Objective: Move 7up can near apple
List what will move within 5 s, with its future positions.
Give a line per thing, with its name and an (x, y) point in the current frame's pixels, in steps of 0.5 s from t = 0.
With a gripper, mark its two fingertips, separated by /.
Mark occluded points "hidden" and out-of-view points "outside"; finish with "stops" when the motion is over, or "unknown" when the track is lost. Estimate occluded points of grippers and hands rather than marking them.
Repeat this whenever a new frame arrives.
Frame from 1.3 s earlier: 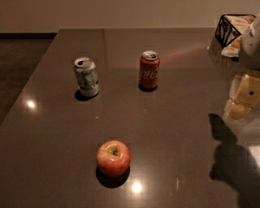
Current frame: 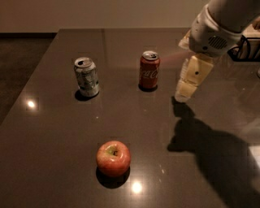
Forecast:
silver-green 7up can: (87, 77) (87, 77) (87, 77) (87, 77) (87, 77) (87, 77) (86, 77) (86, 77) (88, 77) (93, 81) (96, 98)
robot gripper: (180, 100)/(179, 85) (151, 92)/(150, 78) (121, 84)/(121, 71) (104, 85)/(106, 71) (92, 88)/(95, 72) (82, 90)/(86, 73) (79, 88)/(83, 74) (79, 83)/(83, 74) (84, 82)/(87, 74) (90, 88)/(92, 78) (95, 105)/(97, 94)

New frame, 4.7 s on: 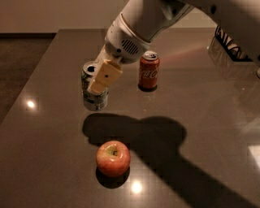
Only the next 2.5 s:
silver-green 7up can: (95, 86) (97, 104) (100, 117) (102, 121) stops
robot gripper: (93, 93)/(95, 82) (97, 112)/(98, 100) (100, 126)/(101, 114) (102, 131)/(103, 119) (103, 132)/(104, 120) (102, 138)/(103, 115)

